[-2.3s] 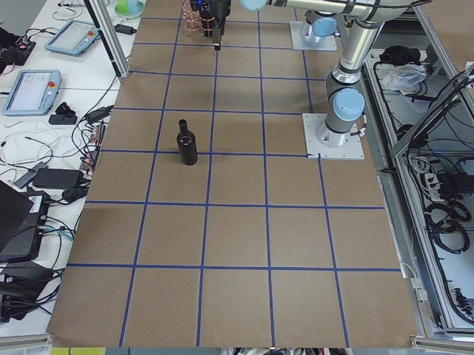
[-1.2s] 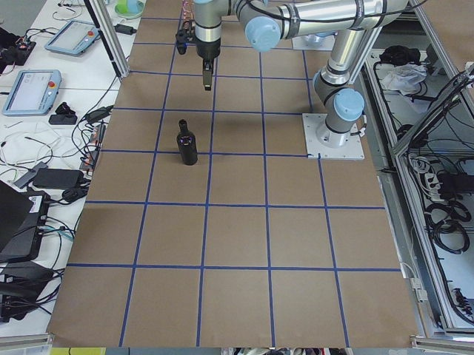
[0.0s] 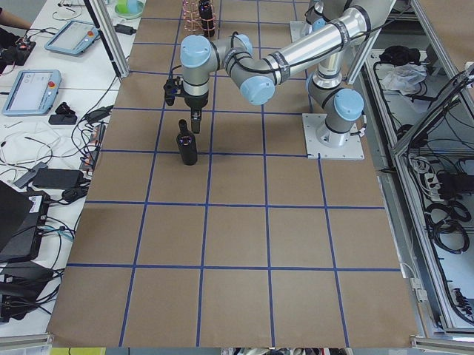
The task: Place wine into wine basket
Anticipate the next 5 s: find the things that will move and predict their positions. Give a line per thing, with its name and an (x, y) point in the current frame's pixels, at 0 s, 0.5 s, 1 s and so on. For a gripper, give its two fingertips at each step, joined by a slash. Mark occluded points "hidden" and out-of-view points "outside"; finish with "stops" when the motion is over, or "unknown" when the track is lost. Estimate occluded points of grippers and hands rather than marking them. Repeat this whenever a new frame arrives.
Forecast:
dark wine bottle: (187, 145) (187, 145) (187, 145) (187, 145) (187, 145) (188, 145) (194, 121) (214, 93) (234, 65) (237, 64) (240, 63)
robot's left gripper: (197, 132)/(198, 112) (190, 137)/(191, 118) (184, 135)/(186, 116) (182, 135)/(183, 120) (184, 135)/(185, 126) (185, 133)/(186, 127) (192, 106)/(193, 100) (214, 69)/(214, 63) (234, 50)/(235, 45) (242, 45)/(243, 41) (241, 48)/(242, 43)

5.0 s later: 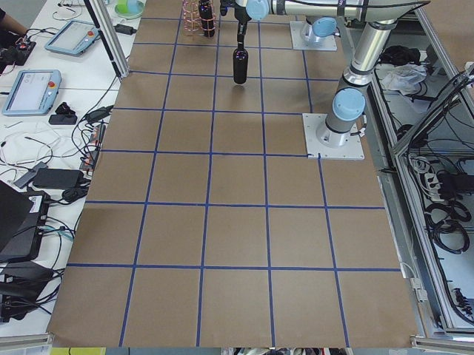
robot's left gripper: (241, 47)/(241, 43) (242, 48)/(242, 44) (243, 49)/(244, 44) (243, 49)/(244, 45) (243, 49)/(244, 45) (243, 51)/(244, 46) (237, 48)/(239, 39) (224, 43)/(227, 30) (215, 59)/(218, 45) (216, 75)/(218, 59) (219, 82)/(220, 67)
robot's right gripper: outside outside outside outside outside outside outside outside outside (237, 12)/(236, 1) (241, 37)/(241, 25)

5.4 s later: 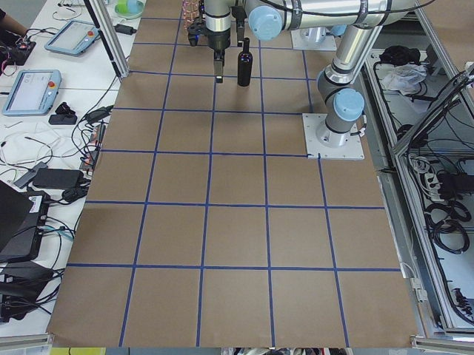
dark wine bottle: (244, 64) (244, 64) (244, 64) (244, 64) (244, 64) (244, 64) (245, 65) (245, 65) (245, 66) (242, 57) (237, 46)
robot's right gripper: (240, 47)/(240, 35) (242, 50)/(241, 38) (242, 52)/(242, 42) (242, 53)/(242, 44) (243, 52)/(243, 48) (243, 53)/(243, 44) (247, 53)/(246, 42) (247, 53)/(246, 43) (248, 54)/(247, 47) (249, 53)/(249, 49) (242, 35)/(241, 31)

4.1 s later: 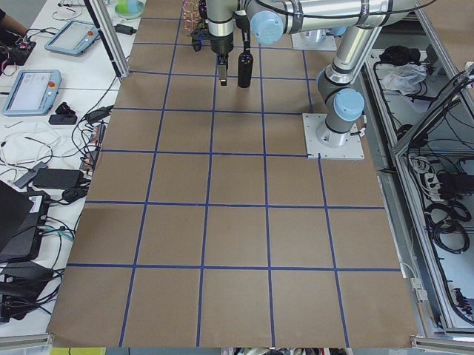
dark wine bottle: (245, 66) (241, 54) (236, 44) hidden hidden hidden hidden hidden hidden hidden hidden
robot's left gripper: (224, 85)/(225, 70) (224, 85)/(225, 70) (224, 85)/(225, 70) (224, 85)/(225, 70) (224, 85)/(225, 70) (224, 85)/(225, 70) (224, 85)/(225, 70) (225, 85)/(225, 70) (225, 85)/(226, 70) (225, 85)/(225, 70) (227, 74)/(227, 59)
robot's right gripper: (248, 54)/(248, 49) (248, 51)/(248, 47) (239, 26)/(238, 22) outside outside outside outside outside outside outside outside

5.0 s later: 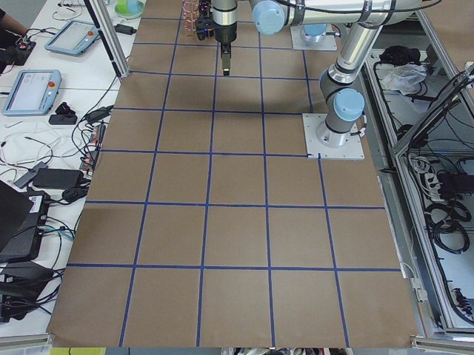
robot's left gripper: (226, 76)/(226, 61) (235, 60)/(236, 47) (236, 59)/(238, 46) (228, 55)/(230, 41) (224, 54)/(226, 40) (225, 53)/(227, 39) (225, 48)/(227, 33) (225, 46)/(228, 31) (227, 50)/(229, 36) stops

